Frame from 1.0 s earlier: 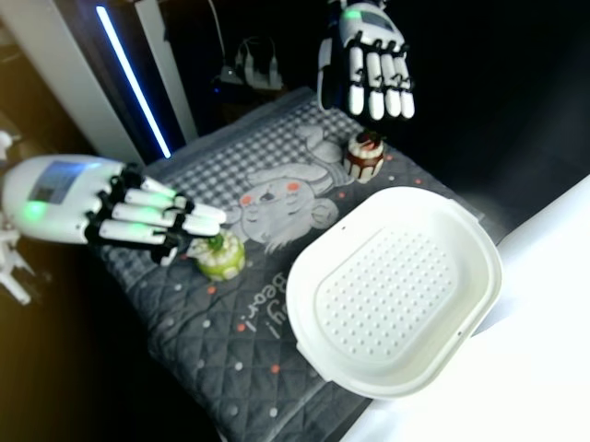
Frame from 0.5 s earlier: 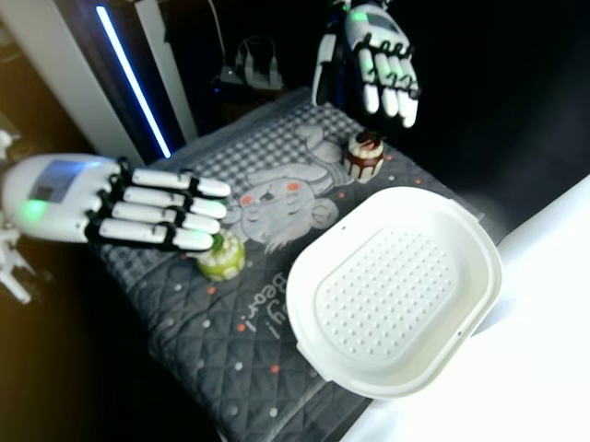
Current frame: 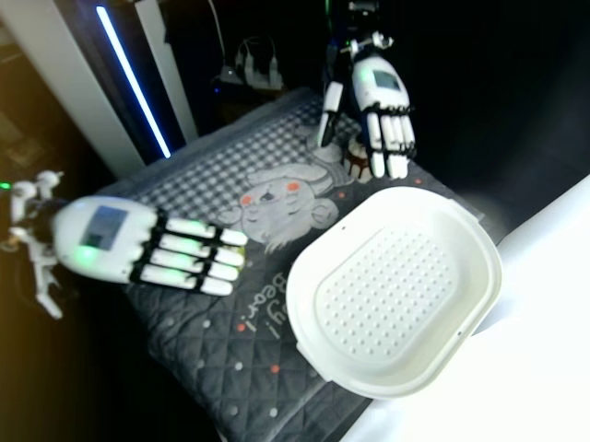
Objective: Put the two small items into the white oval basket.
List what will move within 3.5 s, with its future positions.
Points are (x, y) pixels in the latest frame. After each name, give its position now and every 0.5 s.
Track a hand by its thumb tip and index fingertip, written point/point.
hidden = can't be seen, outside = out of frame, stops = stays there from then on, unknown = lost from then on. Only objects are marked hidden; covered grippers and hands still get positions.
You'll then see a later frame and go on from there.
green toy cake: (220, 255) hidden hidden hidden (279, 256) hidden (380, 268) (429, 270)
chocolate toy cake: (364, 157) (362, 157) (362, 154) (367, 141) (391, 146) (413, 177) (406, 206) (402, 224)
left robot hand: (195, 234)/(247, 239) (210, 233)/(266, 239) (212, 239)/(244, 250) (213, 233)/(249, 236) (261, 227)/(301, 229) (331, 234)/(374, 237) (330, 206)/(392, 200) (269, 147)/(334, 126)
right robot hand: (320, 146)/(378, 177) (330, 155)/(372, 186) (333, 159)/(365, 172) (340, 153)/(368, 161) (366, 164)/(400, 165) (378, 192)/(433, 205) (354, 176)/(454, 202) (366, 97)/(480, 57)

